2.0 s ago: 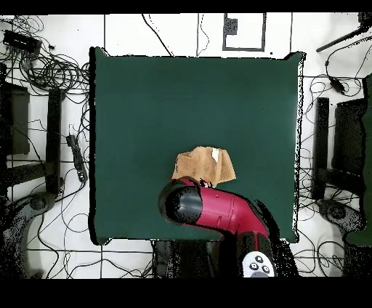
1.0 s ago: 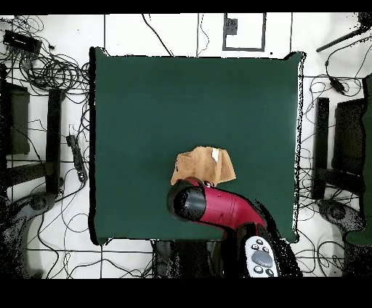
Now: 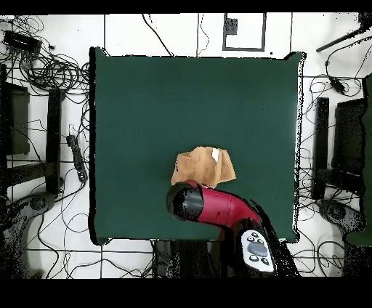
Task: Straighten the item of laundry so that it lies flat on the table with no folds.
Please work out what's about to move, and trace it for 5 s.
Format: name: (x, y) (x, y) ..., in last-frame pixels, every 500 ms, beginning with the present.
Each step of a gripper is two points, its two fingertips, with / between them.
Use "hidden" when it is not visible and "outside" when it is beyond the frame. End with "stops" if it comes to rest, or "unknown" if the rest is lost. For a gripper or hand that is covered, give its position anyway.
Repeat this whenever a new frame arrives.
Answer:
gripper: (189, 188)/(200, 189) (187, 186)/(198, 186) (188, 179)/(200, 180) (191, 176)/(203, 177) (197, 176)/(209, 177) (198, 176)/(210, 178) (200, 174)/(212, 176) (207, 169)/(219, 171) (209, 167)/(221, 168) (209, 165)/(221, 166) (209, 163)/(221, 165)

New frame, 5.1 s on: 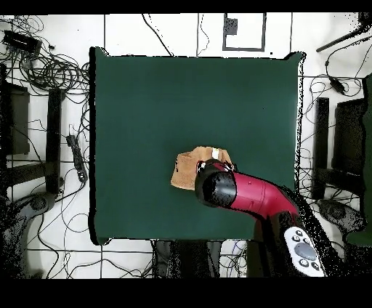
gripper: (209, 164)/(221, 165) (207, 169)/(219, 170) (205, 171)/(216, 171) (206, 171)/(217, 171) (208, 168)/(220, 169) (209, 167)/(221, 167) (210, 166)/(222, 166) (212, 164)/(224, 164) (212, 164)/(223, 164) (210, 167)/(222, 167) (211, 167)/(222, 166)

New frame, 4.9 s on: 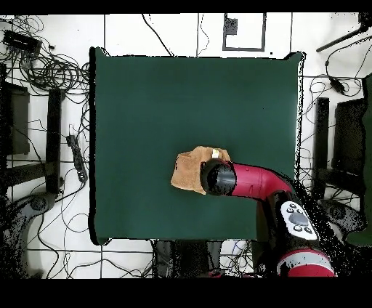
gripper: (211, 167)/(222, 167) (210, 167)/(222, 166) (210, 167)/(221, 166) (210, 166)/(221, 166) (212, 166)/(217, 166) (214, 166)/(214, 166) (213, 166)/(213, 166) (212, 165)/(212, 165) (211, 161)/(211, 161) (206, 157)/(206, 157) (199, 155)/(199, 155)

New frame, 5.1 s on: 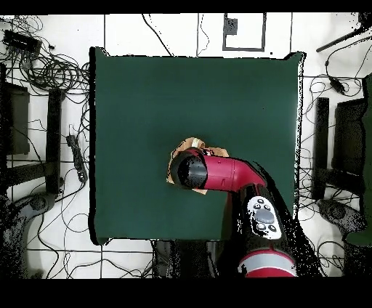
gripper: (197, 154)/(197, 154) (193, 153)/(193, 153) (188, 152)/(188, 152) (188, 153)/(188, 153) (186, 152)/(186, 152) (184, 152)/(184, 152) (179, 152)/(179, 152) (174, 152)/(174, 152) stops

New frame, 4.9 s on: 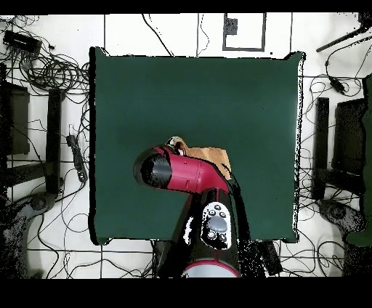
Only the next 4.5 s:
gripper: (173, 152)/(173, 152) (173, 152)/(173, 152) (171, 150)/(171, 150) (164, 150)/(164, 150) (161, 148)/(161, 148) (160, 154)/(160, 154) (165, 160)/(165, 160) (179, 162)/(179, 162) (188, 164)/(188, 164) (189, 165)/(189, 165)

